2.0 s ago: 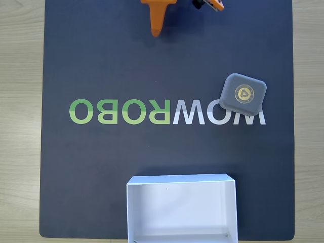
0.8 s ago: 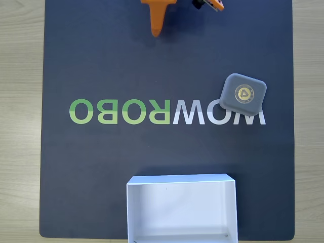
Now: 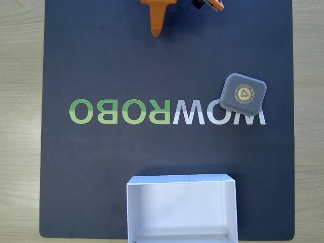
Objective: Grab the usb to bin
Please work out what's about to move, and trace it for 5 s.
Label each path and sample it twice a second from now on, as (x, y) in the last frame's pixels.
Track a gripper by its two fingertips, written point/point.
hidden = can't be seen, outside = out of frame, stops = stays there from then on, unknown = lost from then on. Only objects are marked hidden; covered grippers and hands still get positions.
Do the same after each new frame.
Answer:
gripper: (154, 31)/(155, 32) (155, 31)/(155, 32) (150, 73)/(151, 74) (149, 117)/(150, 120) (237, 123)/(240, 125) (266, 87)/(269, 89) (257, 97)/(260, 98) (237, 82)/(249, 87) (231, 72)/(261, 85) (227, 69)/(270, 78) (214, 74)/(256, 83)

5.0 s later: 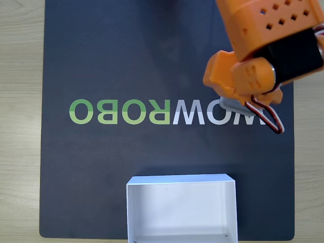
grey square USB case with gold emblem: (243, 95) (243, 95) (241, 95) (237, 95) (234, 96) (241, 102) (260, 154) (195, 172) (150, 193) (188, 219) (194, 215)
gripper: (214, 74)/(256, 83) (216, 84)/(257, 90) (218, 80)/(256, 84) (217, 80)/(244, 83) (215, 81)/(240, 85) (221, 85)/(250, 90) (234, 127)/(279, 140) (145, 119)/(177, 157) (152, 165)/(174, 206) (194, 201)/(217, 233) (192, 194)/(214, 224)

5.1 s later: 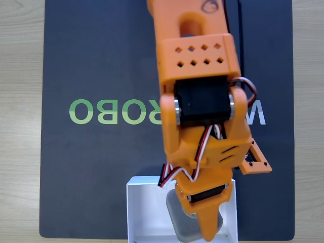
grey square USB case with gold emblem: (194, 213) (193, 203) (207, 215) stops
gripper: (192, 189)/(212, 218) (190, 180)/(210, 208) (188, 174)/(213, 209) (185, 187)/(210, 223) (159, 125)/(160, 127) (161, 59)/(162, 60) (161, 32)/(162, 33) (156, 30)/(156, 31) stops

